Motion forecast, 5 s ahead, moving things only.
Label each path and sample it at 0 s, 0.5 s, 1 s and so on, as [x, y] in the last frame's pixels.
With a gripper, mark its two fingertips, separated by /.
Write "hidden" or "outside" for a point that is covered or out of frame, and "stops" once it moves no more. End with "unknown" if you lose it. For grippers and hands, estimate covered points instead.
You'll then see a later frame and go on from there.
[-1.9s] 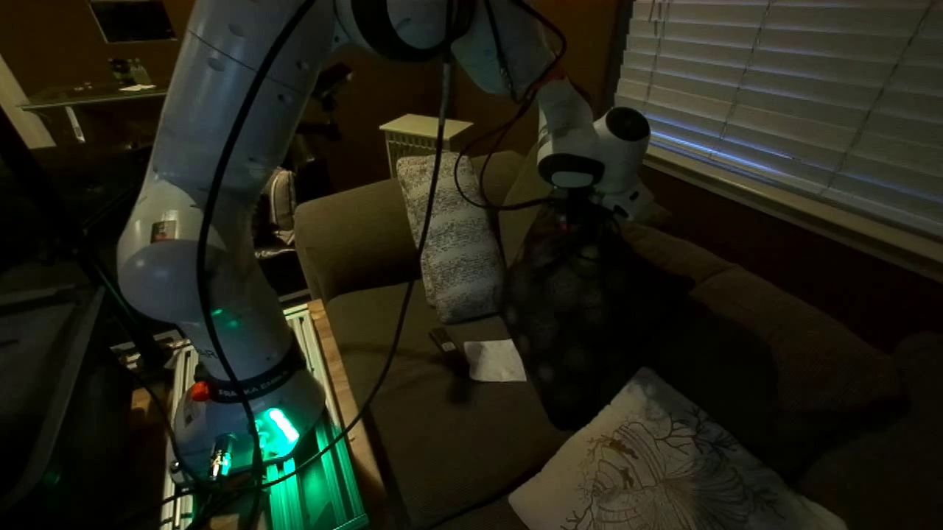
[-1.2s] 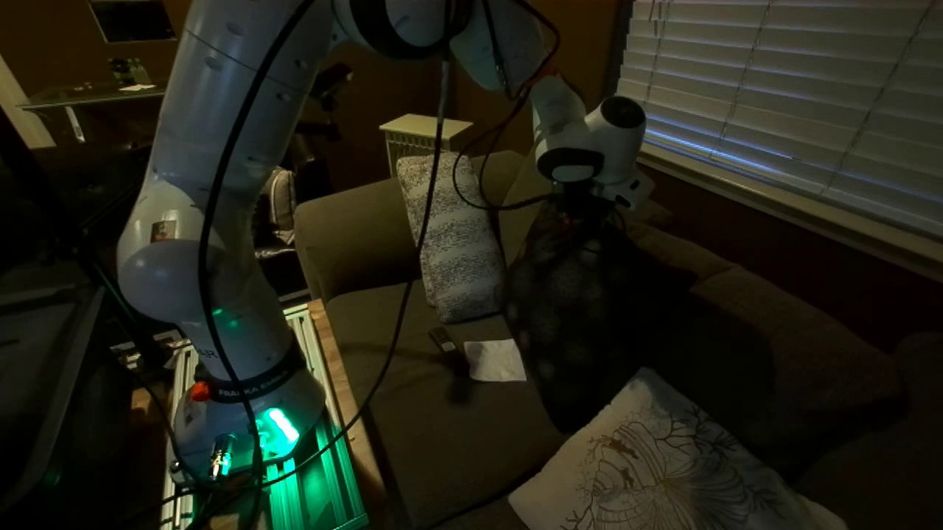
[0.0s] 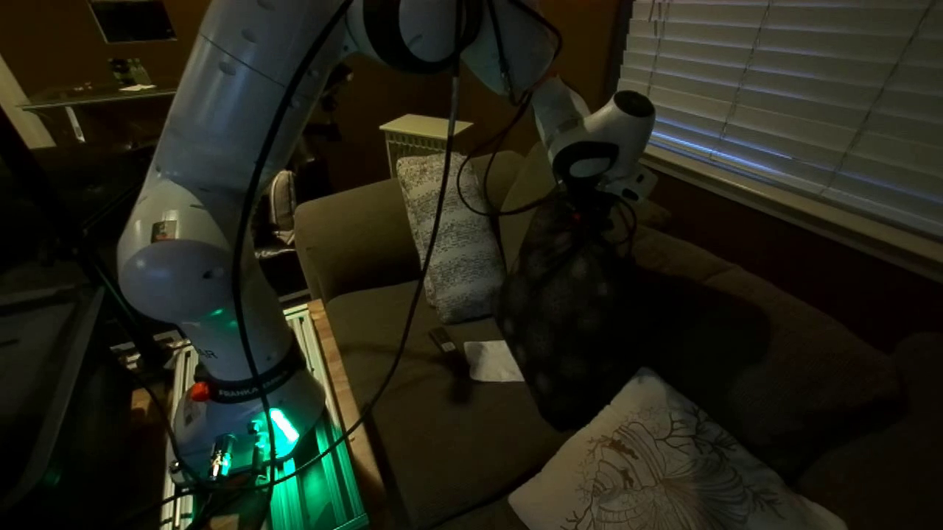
gripper: [591, 234]/[588, 226] [606, 225]/[597, 202] [622, 235]/[611, 205] [629, 271]/[624, 239] [623, 316]/[624, 281] [622, 323]/[622, 287] [635, 343]/[636, 307] [640, 398]/[638, 363] [652, 435]/[648, 399] [659, 447]/[653, 411] [671, 451]/[663, 415]

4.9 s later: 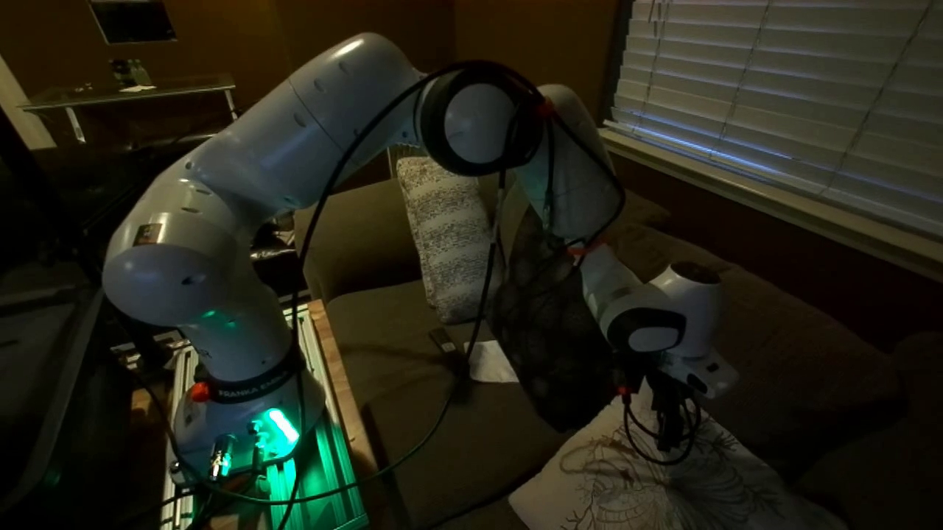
white pumpkin-print pillow: [667, 489] [667, 489] [667, 492] [666, 491] [665, 491] [663, 489] [659, 483] [660, 479] [668, 467] [682, 448] [684, 441]
gripper: [663, 448]/[656, 411] [680, 458]/[669, 422] [679, 455]/[672, 421] [676, 442]/[673, 427] [674, 436]/[673, 433] [663, 430]/[663, 427] [652, 420]/[652, 417] [652, 412]/[652, 409] [662, 398]/[662, 395] [676, 381]/[676, 378] [679, 371]/[679, 369]

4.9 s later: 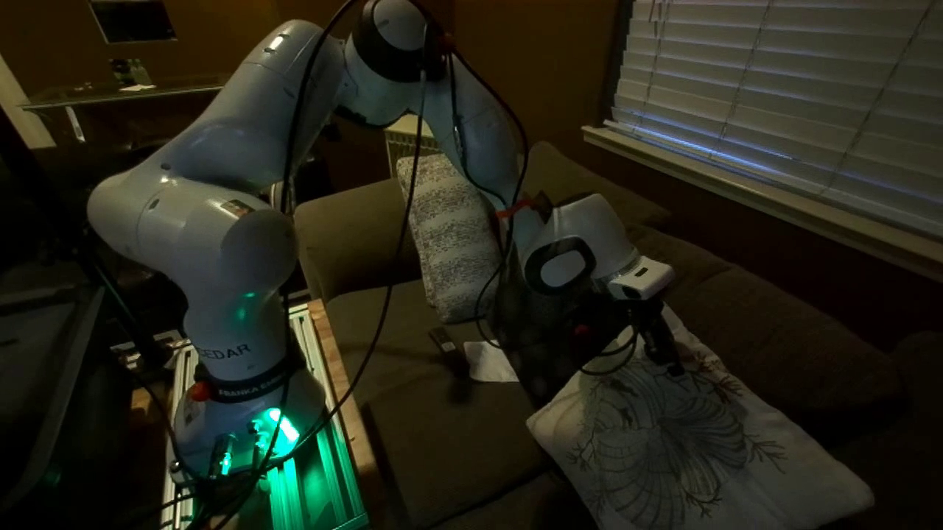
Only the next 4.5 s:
gripper: [678, 371]/[678, 368] [689, 377]/[689, 375] [695, 372]/[694, 371] [699, 364]/[694, 356] [695, 366]/[690, 351] [691, 370]/[688, 352] [686, 355]/[673, 329] [659, 343]/[647, 311] [631, 334]/[621, 301] [611, 330]/[600, 298]

